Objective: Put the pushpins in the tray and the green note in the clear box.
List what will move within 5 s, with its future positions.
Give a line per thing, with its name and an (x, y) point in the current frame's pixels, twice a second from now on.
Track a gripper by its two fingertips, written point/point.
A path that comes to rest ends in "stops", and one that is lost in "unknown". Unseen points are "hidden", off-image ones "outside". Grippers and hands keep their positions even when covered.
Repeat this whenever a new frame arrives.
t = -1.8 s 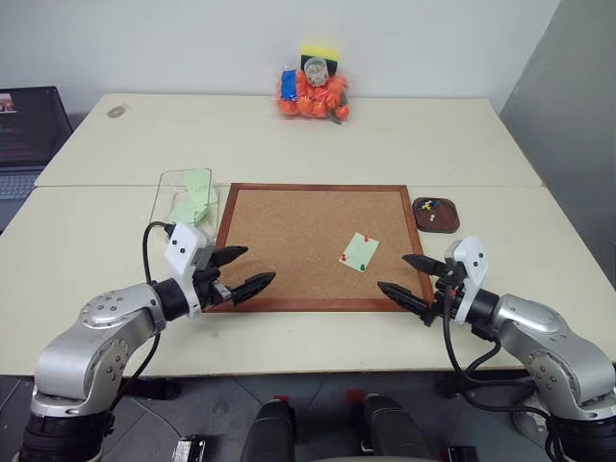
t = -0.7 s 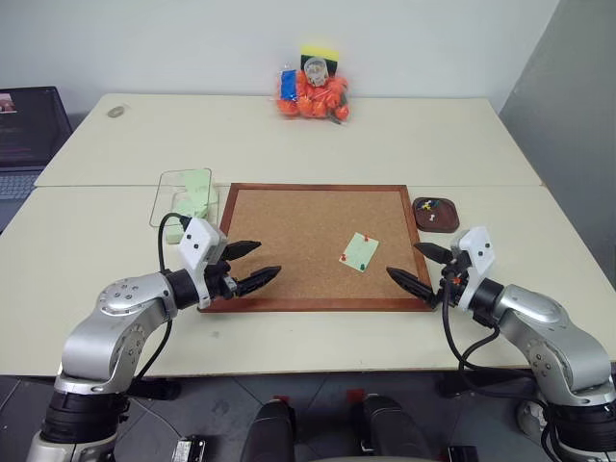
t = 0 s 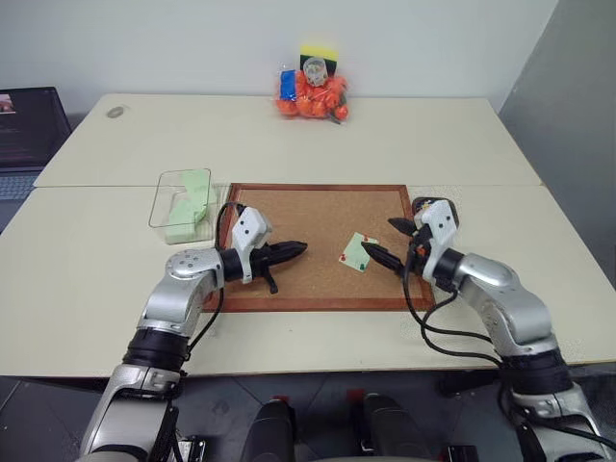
red pushpin: (366, 238) (363, 240) (359, 241) hidden hidden hidden hidden hidden hidden (423, 207) (423, 207)
green paper note: (359, 252) (356, 254) (353, 255) (350, 254) stops
left gripper: (307, 244)/(308, 246) (311, 258)/(311, 261) (312, 266)/(312, 269) (309, 265)/(309, 268) stops
right gripper: (361, 243)/(388, 220) (350, 243)/(375, 223) (345, 242)/(362, 228) (349, 238)/(354, 234) (353, 221)/(355, 218) (403, 208)/(407, 206) (397, 214)/(407, 206) (373, 223)/(392, 208) (345, 243)/(368, 219) (331, 274)/(349, 246) (337, 273)/(347, 256)

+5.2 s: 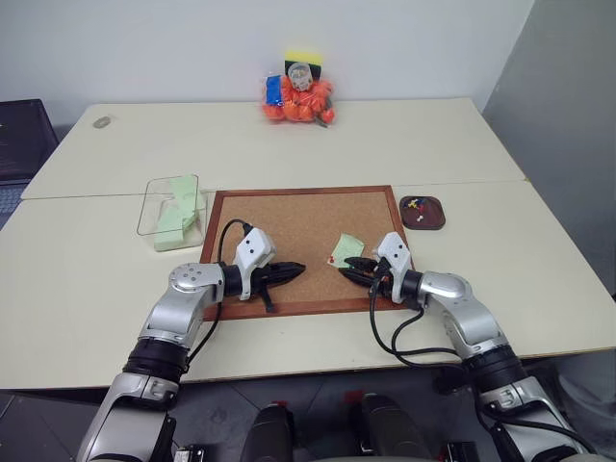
green pushpin: (350, 267) hidden hidden hidden hidden hidden (422, 212) stops
green paper note: (346, 252) (346, 252) (346, 252) (345, 252) (344, 252) (344, 252) (343, 252) (342, 252) (342, 252) (342, 249) (346, 237)
right gripper: (339, 269)/(344, 260) (352, 246)/(355, 240) (367, 218)/(370, 215) (423, 208)/(425, 206) (418, 210)/(430, 203) (396, 211)/(423, 200) (324, 257)/(343, 233) (312, 266)/(329, 244) (315, 261)/(322, 251) (319, 252)/(320, 249) (323, 238)/(324, 235)

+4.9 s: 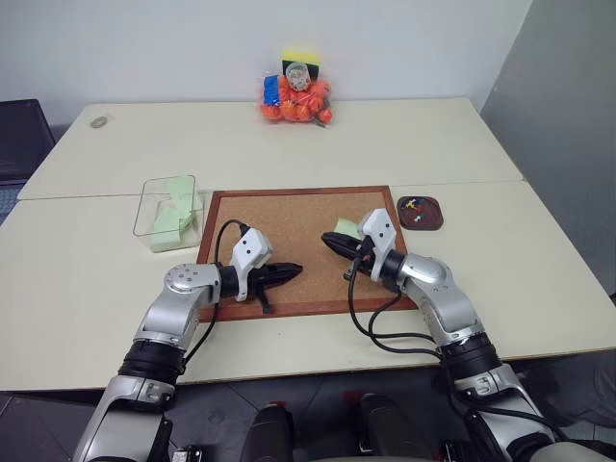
green paper note: (345, 236) (352, 240) (345, 242) (339, 245) (332, 248) (330, 250) (326, 253) (328, 259) (341, 253) (355, 249) (359, 249)
left gripper: (302, 266)/(302, 269) (302, 263)/(305, 269) (316, 260)/(316, 266) (330, 257)/(328, 262) (339, 254)/(336, 258) (335, 255)/(333, 257) (329, 251)/(328, 253) (326, 249)/(326, 251) (344, 239)/(344, 241) (361, 234)/(361, 239) (367, 235)/(366, 240)
right gripper: (321, 237)/(322, 234) (330, 242)/(332, 239) (324, 254)/(326, 251) (318, 266)/(319, 263) (312, 276)/(313, 273) (309, 276)/(309, 273) (308, 272)/(308, 268) (310, 266)/(310, 262) (378, 218)/(381, 215) (422, 202)/(426, 199) (425, 208)/(437, 203)

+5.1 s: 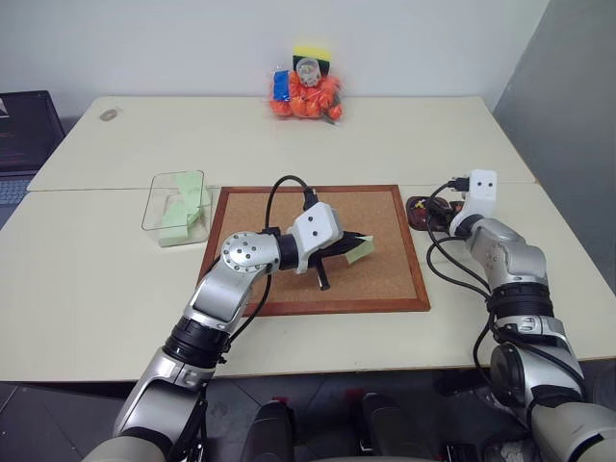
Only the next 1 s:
green paper note: (359, 249) (340, 229) (174, 178)
left gripper: (367, 235)/(366, 240) (344, 216)/(345, 219) (166, 162)/(169, 164)
right gripper: (424, 209)/(439, 202) (406, 205)/(433, 196) (332, 227)/(358, 193)

